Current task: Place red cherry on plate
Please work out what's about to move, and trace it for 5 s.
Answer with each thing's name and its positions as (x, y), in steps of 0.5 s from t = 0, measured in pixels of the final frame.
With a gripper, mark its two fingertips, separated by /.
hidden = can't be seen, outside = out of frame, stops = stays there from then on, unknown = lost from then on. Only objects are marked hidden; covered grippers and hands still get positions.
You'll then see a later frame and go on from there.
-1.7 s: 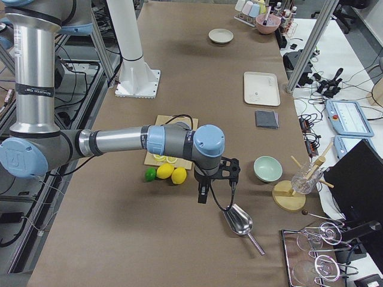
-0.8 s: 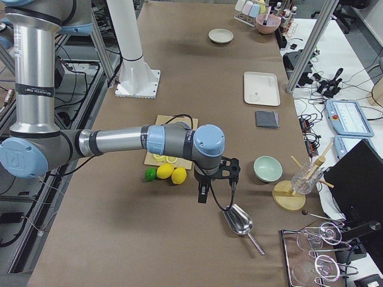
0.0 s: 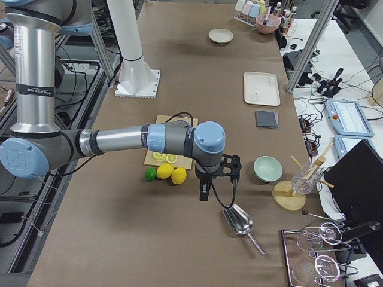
robot's left gripper: outside outside outside outside outside outside/(219, 3) (225, 15)/(223, 20) (222, 27)/(220, 31) (221, 28)/(218, 32) (221, 30)/(219, 33) (221, 32)/(221, 33)

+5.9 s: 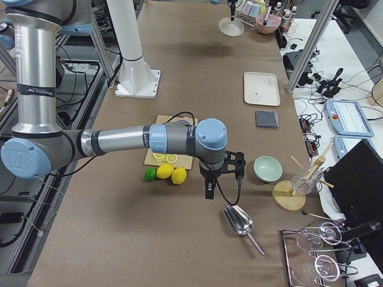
round cream plate: (231, 26) (232, 37) (221, 57) (213, 72) (208, 80) (207, 83) stops
robot's left gripper: (230, 22)/(230, 22) (230, 30)/(231, 30) (217, 54)/(217, 54) (207, 72)/(207, 72) (204, 76)/(204, 76) (205, 75)/(205, 75) (208, 69)/(210, 72) (220, 59)/(221, 64) (222, 57)/(222, 62) stops
robot's right gripper: (212, 173)/(210, 195) (213, 169)/(213, 191) (215, 165)/(215, 187) (217, 159)/(217, 180) (222, 132)/(220, 150) (218, 113)/(217, 130) (208, 110)/(206, 124) (194, 113)/(193, 126) (184, 120)/(185, 133) (178, 120)/(179, 133) (177, 124)/(178, 136)

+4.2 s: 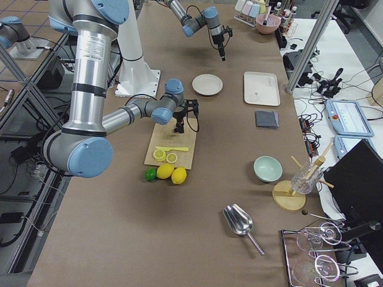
pair of dark red cherries: (177, 127) (177, 128) (177, 128) (178, 125) (185, 110) (193, 95) (200, 86) (205, 84) stops
robot's left gripper: (222, 57)/(222, 62) (222, 57)/(222, 62) (222, 57)/(222, 62) (222, 57)/(222, 62) (222, 57)/(222, 62) (224, 53)/(225, 58) (233, 37)/(232, 42) (232, 15)/(231, 21) outside/(229, 3) outside outside
robot's right gripper: (181, 120)/(183, 133) (177, 121)/(178, 133) (178, 127)/(178, 135) (182, 126)/(182, 129) (187, 117)/(187, 120) (197, 92)/(197, 95) (204, 83)/(204, 85) (209, 84)/(209, 86) (209, 78)/(209, 83) (217, 68)/(217, 78) (226, 88)/(228, 100)

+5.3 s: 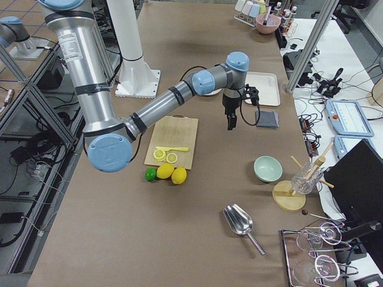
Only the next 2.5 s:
robot's right gripper: (227, 112)/(230, 126) (218, 157)/(221, 176) (208, 180)/(210, 201) stops

